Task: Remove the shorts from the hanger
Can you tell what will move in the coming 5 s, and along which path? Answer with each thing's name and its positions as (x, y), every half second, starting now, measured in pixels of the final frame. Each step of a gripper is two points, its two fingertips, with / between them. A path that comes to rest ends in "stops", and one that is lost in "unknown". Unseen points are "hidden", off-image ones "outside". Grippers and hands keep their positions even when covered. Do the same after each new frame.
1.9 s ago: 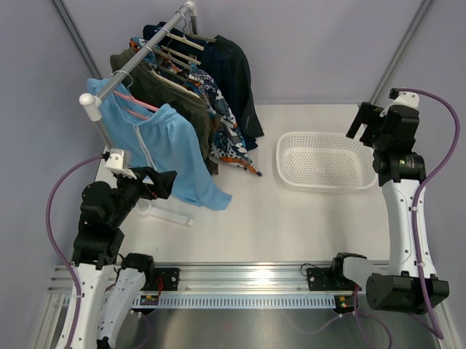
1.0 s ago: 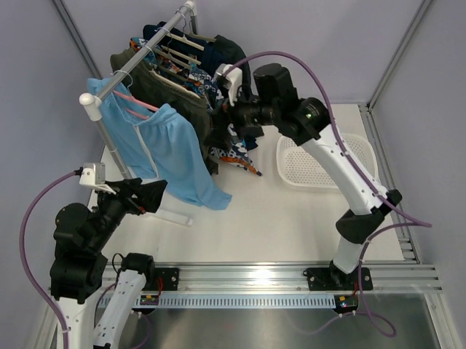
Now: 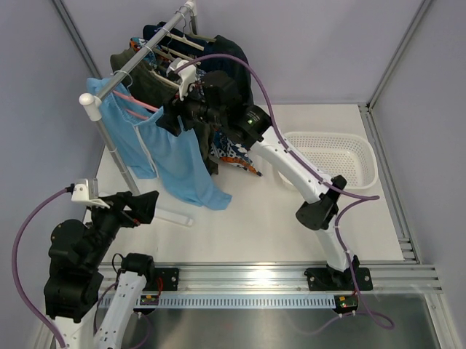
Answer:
light blue shorts: (160, 145) (156, 143) (154, 140) (162, 146) (189, 160) (214, 193) (219, 203) (220, 203) (219, 199) stops
pink hanger: (130, 103) (127, 100) (125, 95) (140, 105) (178, 132) (208, 180) (215, 193) (214, 191) (208, 189) (207, 191) (207, 187)
robot's left gripper: (130, 191)/(156, 190) (129, 192)/(154, 191) (126, 184)/(150, 183) (125, 173)/(143, 167) (143, 153)/(162, 156) (173, 168)/(184, 188) (208, 178)/(211, 195) (219, 185)/(219, 187) (215, 183)/(215, 184) (211, 185)/(211, 186) (217, 178)/(218, 178)
robot's right gripper: (157, 123)/(169, 110) (160, 124)/(162, 122) (159, 118)/(161, 116) (171, 124)/(173, 121) (216, 143)/(217, 140) (256, 184)/(255, 180) (255, 185)/(254, 181) (255, 184)/(254, 181) (255, 191)/(250, 165) (244, 160)/(259, 141) (235, 158)/(248, 153)

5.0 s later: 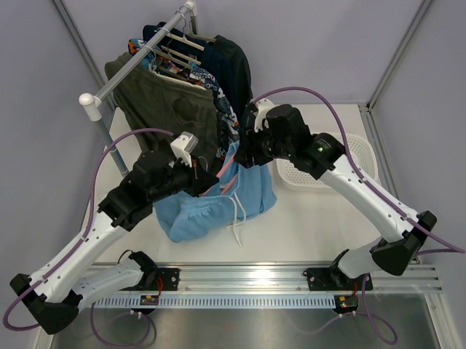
pink hanger: (207, 187) (205, 184) (206, 181) (214, 161) (221, 156) (231, 165) (233, 173) (231, 173) (231, 173) (243, 171) (256, 164)
robot's left gripper: (217, 178)/(218, 178) (216, 177)/(216, 178) (211, 179)/(212, 180) (210, 161)/(210, 162) (222, 151)/(223, 152) (229, 164)/(229, 165) (229, 172)/(229, 172) (227, 171)/(227, 172) (226, 170)/(227, 171) (201, 160)/(218, 187) (186, 177)/(208, 191)
robot's right gripper: (235, 158)/(248, 153) (242, 146)/(242, 146) (256, 139)/(256, 139) (249, 163)/(249, 163) (255, 176)/(257, 162) (269, 162)/(263, 138) (250, 156)/(244, 140) (251, 165)/(245, 150) (250, 165)/(250, 165) (264, 163)/(264, 163) (271, 164)/(271, 164)

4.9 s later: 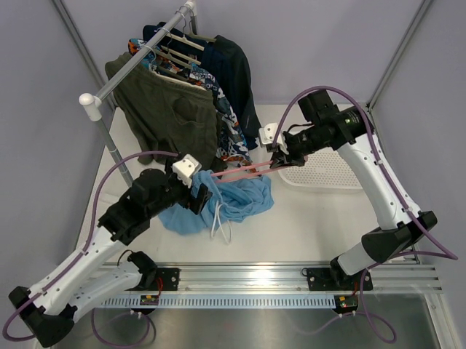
pink hanger: (254, 169) (262, 152) (239, 143) (192, 130) (145, 100) (128, 97) (125, 100) (123, 102) (136, 107) (131, 106) (136, 109)
robot's left gripper: (190, 175)/(211, 193) (190, 182)/(192, 182) (174, 185)/(197, 195) (162, 185)/(188, 196) (156, 188)/(182, 198) (156, 189)/(181, 198) (155, 189)/(181, 199) (154, 190)/(179, 200) (153, 187)/(178, 199) (161, 188)/(185, 198) (161, 191)/(184, 197)
robot's right gripper: (270, 165)/(270, 165) (283, 155)/(283, 155) (277, 147)/(277, 147) (211, 128)/(211, 128) (164, 111)/(164, 111) (147, 116)/(147, 116) (147, 118)/(147, 118) (145, 122)/(150, 116) (160, 130)/(172, 104) (246, 212)/(239, 188) (221, 214)/(224, 193)

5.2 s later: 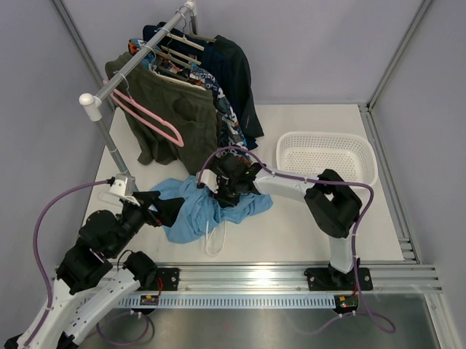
light blue shorts: (213, 207) (237, 182) (323, 122) (333, 134) (323, 153) (325, 160) stops
olive green shorts: (167, 118) (167, 118) (167, 118) (167, 118) (167, 118) (167, 118) (167, 118) (167, 118) (169, 119) (164, 124) (163, 126)
robot's left gripper: (159, 192)/(182, 197) (158, 188)/(182, 195) (164, 182)/(187, 192) (169, 180)/(192, 191) (173, 163)/(196, 174) (172, 150)/(197, 160) (164, 174)/(187, 183) (161, 184)/(184, 191) stops
robot's right gripper: (223, 205)/(223, 204) (255, 140)/(255, 140) (343, 63)/(343, 63) (356, 84)/(356, 84) (339, 147)/(339, 147) (332, 136)/(347, 124) (219, 117)/(227, 91) (193, 107)/(200, 82) (191, 99)/(193, 91) (190, 94)/(190, 94) (189, 95)/(189, 94)

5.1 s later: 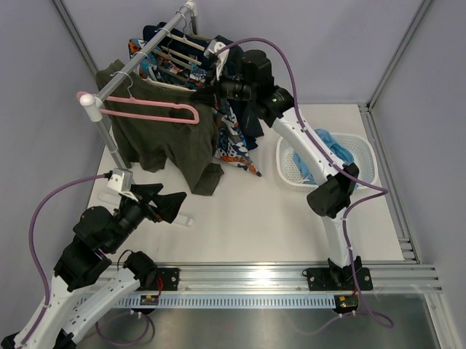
olive green shorts: (163, 127) (163, 125) (183, 139) (222, 168) (248, 193) (248, 199) (246, 201) (243, 201) (239, 200) stops
cream hanger: (156, 86) (158, 82) (178, 101) (217, 147) (245, 191) (247, 200) (243, 198) (237, 198) (230, 196) (224, 189) (221, 177)
robot's left gripper: (162, 184)/(185, 192) (163, 183)/(186, 190) (164, 183)/(187, 190) (182, 177)/(204, 189) (208, 174)/(225, 194) (227, 189)/(232, 202) (228, 196)/(228, 196) (220, 196)/(220, 197) (211, 197)/(211, 197) (202, 195)/(202, 195) (196, 184)/(196, 184)
robot's right gripper: (191, 96)/(191, 96) (197, 93)/(197, 93) (214, 99)/(214, 99) (260, 152)/(260, 151) (285, 188)/(285, 188) (277, 190)/(277, 189) (275, 187)/(275, 187) (272, 194)/(269, 181) (273, 187)/(271, 166) (269, 183)/(269, 183) (273, 190)/(273, 190)

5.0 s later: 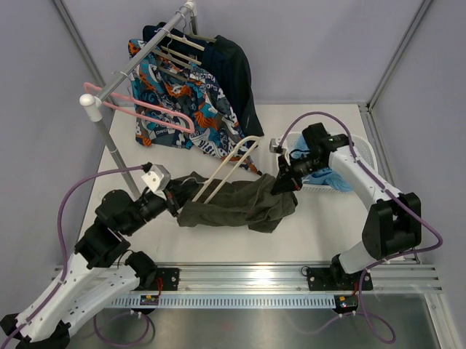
cream hanger: (221, 177) (228, 160) (228, 164) (227, 196) (228, 199) (234, 200) (248, 170) (221, 131) (187, 95) (164, 87) (160, 88)
robot's left gripper: (198, 183)/(198, 183) (209, 161)/(209, 161) (206, 172)/(206, 173) (212, 195)/(212, 196) (212, 192)/(212, 192) (209, 184)/(215, 195) (158, 161)/(185, 181) (144, 183)/(169, 196) (159, 191)/(182, 201) (163, 193)/(186, 203) (164, 193)/(186, 203)
robot's right gripper: (271, 192)/(271, 192) (255, 194)/(255, 194) (300, 159)/(307, 140) (274, 159)/(268, 131) (265, 199)/(258, 180) (264, 190)/(264, 190) (280, 165)/(280, 165) (260, 123)/(260, 123) (220, 98)/(220, 98) (192, 100)/(192, 100) (185, 110)/(197, 94)

